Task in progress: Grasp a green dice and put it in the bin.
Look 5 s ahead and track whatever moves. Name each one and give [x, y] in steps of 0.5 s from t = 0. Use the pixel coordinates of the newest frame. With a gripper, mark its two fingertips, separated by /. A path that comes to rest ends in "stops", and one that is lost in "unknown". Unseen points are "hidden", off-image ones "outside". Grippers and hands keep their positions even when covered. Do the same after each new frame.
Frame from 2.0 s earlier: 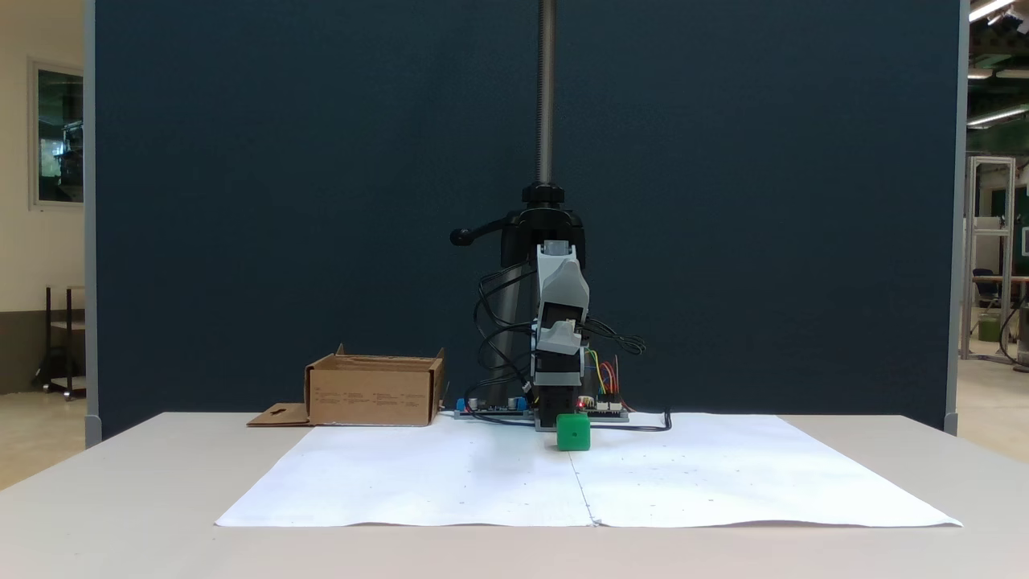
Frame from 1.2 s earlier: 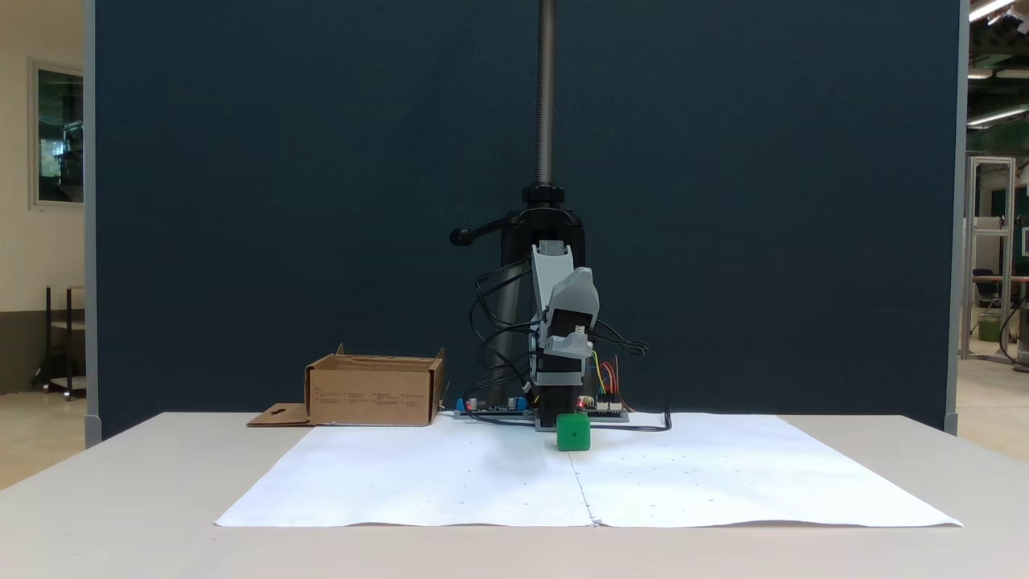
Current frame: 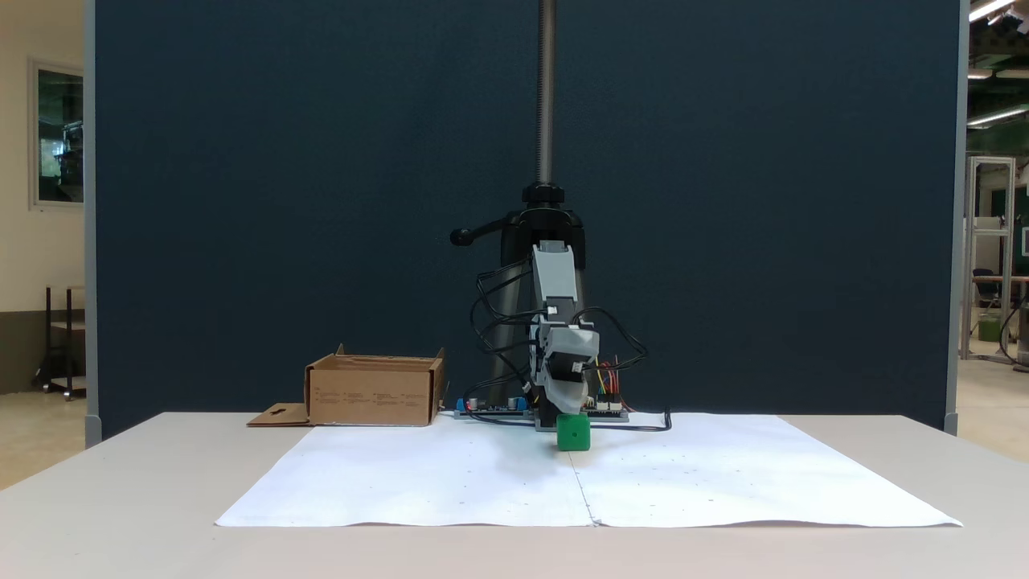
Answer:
gripper: [590, 345]/[582, 393] [588, 340]/[580, 380] [556, 329]/[569, 352] [553, 366]/[564, 366] [565, 390]/[570, 383] [569, 385]/[567, 384] [566, 408]/[565, 400] [569, 419]/[567, 412] [582, 429]/[574, 418] [576, 432]/[574, 421] [578, 441]/[576, 429]

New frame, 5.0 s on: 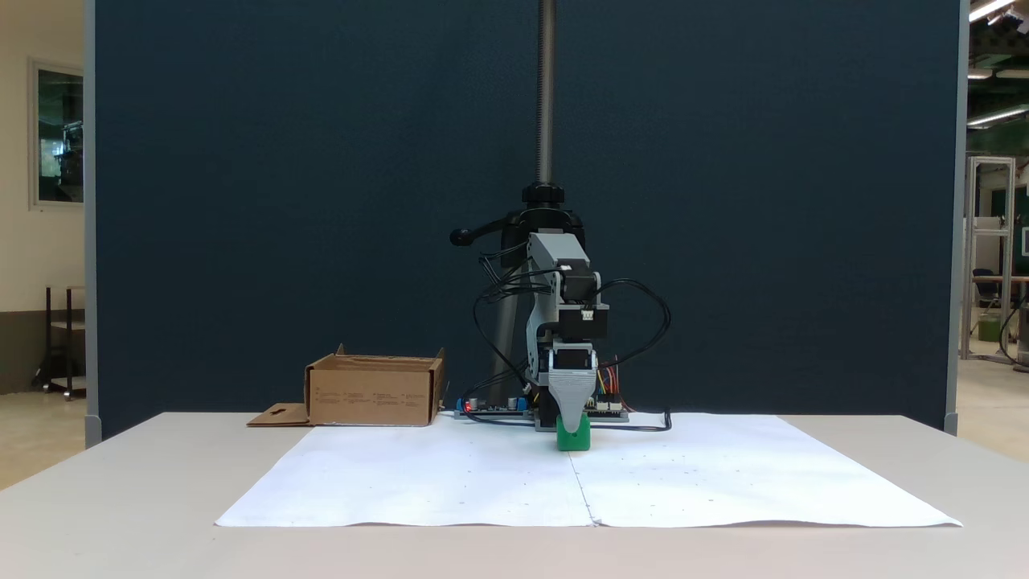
green dice: [574, 433] [574, 433] [574, 433] [574, 433] [574, 433] [574, 433] [573, 434] [521, 397] [430, 308] [383, 305] hidden
gripper: [578, 441]/[576, 429] [581, 446]/[579, 432] [581, 451]/[581, 437] [579, 456]/[580, 441] [577, 460]/[579, 445] [572, 464]/[576, 450] [575, 462]/[577, 455] [521, 417]/[534, 426] [383, 280]/[396, 302] [361, 293]/[371, 312] [360, 353]/[376, 366]

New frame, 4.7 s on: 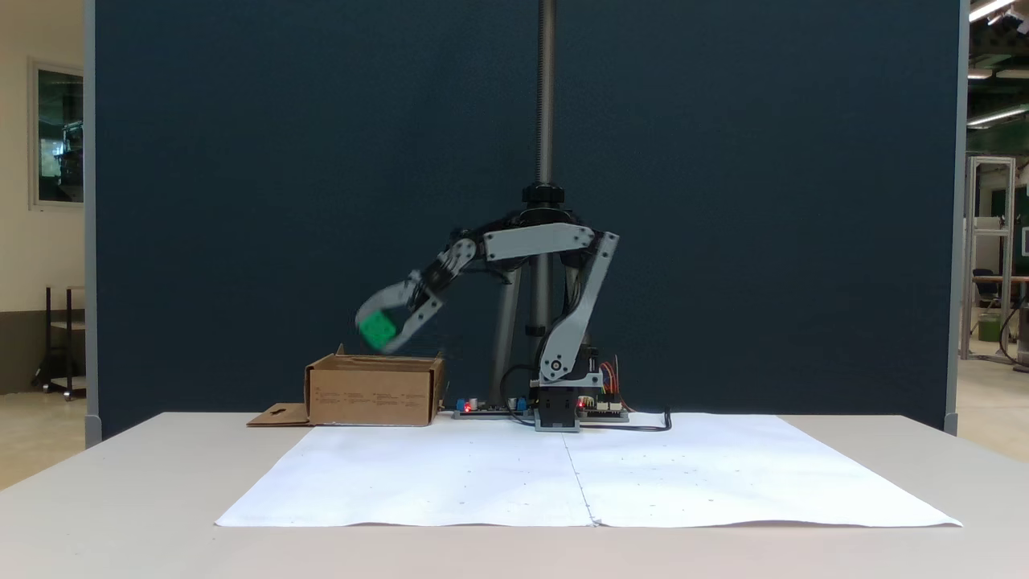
gripper: [353, 331]/[368, 347] [362, 355]/[378, 369] [358, 353]/[383, 373] [347, 247]/[366, 285] [465, 219]/[480, 271] [567, 221]/[573, 276] [563, 340]/[565, 387] [572, 346]/[572, 396] [570, 282]/[572, 334] stops

